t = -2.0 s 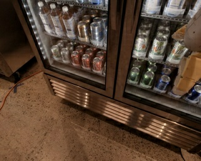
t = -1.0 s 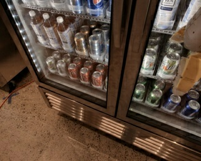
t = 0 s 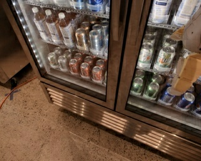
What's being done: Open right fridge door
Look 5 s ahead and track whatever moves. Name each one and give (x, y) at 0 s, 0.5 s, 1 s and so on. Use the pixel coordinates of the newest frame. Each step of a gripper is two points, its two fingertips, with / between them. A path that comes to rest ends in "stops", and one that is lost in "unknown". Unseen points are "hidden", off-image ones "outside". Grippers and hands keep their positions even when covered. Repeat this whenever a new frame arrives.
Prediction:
robot gripper: (170, 37)/(174, 93) (158, 45)/(161, 99) (153, 49)/(155, 102) (155, 51)/(161, 101) (157, 53)/(171, 100) (156, 57)/(169, 106) (155, 59)/(168, 108) (143, 60)/(158, 113) (139, 60)/(154, 114) (137, 61)/(156, 114) (135, 62)/(159, 114)

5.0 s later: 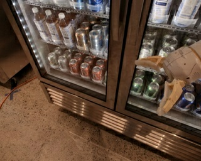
robot gripper: (135, 62)/(159, 114) (136, 63)/(158, 113) (137, 64)/(155, 114) (141, 65)/(154, 114) (146, 65)/(154, 113) (150, 64)/(154, 113) (151, 62)/(156, 112) (152, 59)/(157, 111) (155, 58)/(157, 110) (158, 57)/(156, 109) (162, 57)/(155, 108)

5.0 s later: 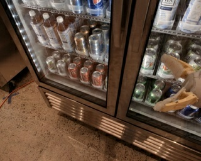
steel-framed glass fridge door: (165, 70) (165, 70) (165, 70) (165, 72) (166, 74) (168, 78) (176, 87) (176, 87) (176, 87) (176, 87) (174, 86)
robot gripper: (162, 57)/(155, 108) (166, 48)/(156, 106) (161, 45)/(150, 104) (157, 43)/(146, 104) (153, 42)/(142, 103) (157, 41)/(139, 101) (176, 42)/(137, 96) (175, 42)/(134, 89) (175, 43)/(136, 77) (174, 44)/(140, 62) (165, 47)/(140, 58)

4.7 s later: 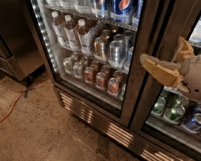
steel-framed glass fridge door: (176, 87) (173, 85) (170, 83) (168, 82) (168, 82) (167, 80) (167, 78) (159, 75) (136, 69) (113, 62) (105, 60)
robot gripper: (173, 44)/(141, 58) (161, 48)/(140, 58) (148, 53)/(138, 59) (140, 55)/(137, 60) (140, 56)/(137, 60) (145, 50)/(136, 75) (151, 44)/(135, 91) (155, 40)/(134, 101) (155, 40)/(134, 101) (154, 39)/(134, 100) (147, 44)/(132, 88)

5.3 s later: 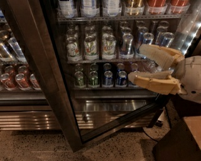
steel-framed glass fridge door: (105, 60) (111, 57) (123, 59) (134, 61) (135, 60) (139, 61) (143, 63) (143, 63) (141, 63) (140, 62) (139, 62)
robot gripper: (140, 48)/(129, 76) (139, 55)/(136, 64) (139, 56)/(137, 60) (140, 55)/(137, 60) (144, 54)/(141, 59) (153, 53)/(150, 58) (158, 53)/(155, 58) (158, 53)/(155, 58) (155, 53)/(153, 57) (152, 53)/(151, 56) (150, 53)/(148, 57)

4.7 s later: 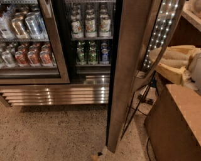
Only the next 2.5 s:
steel-framed glass fridge door: (140, 62) (139, 62) (138, 61) (136, 61) stops
robot gripper: (151, 53)/(150, 56) (149, 54)/(148, 58) (147, 55)/(146, 59) (144, 57)/(143, 60) (137, 57)/(136, 61) (139, 60)/(138, 63)

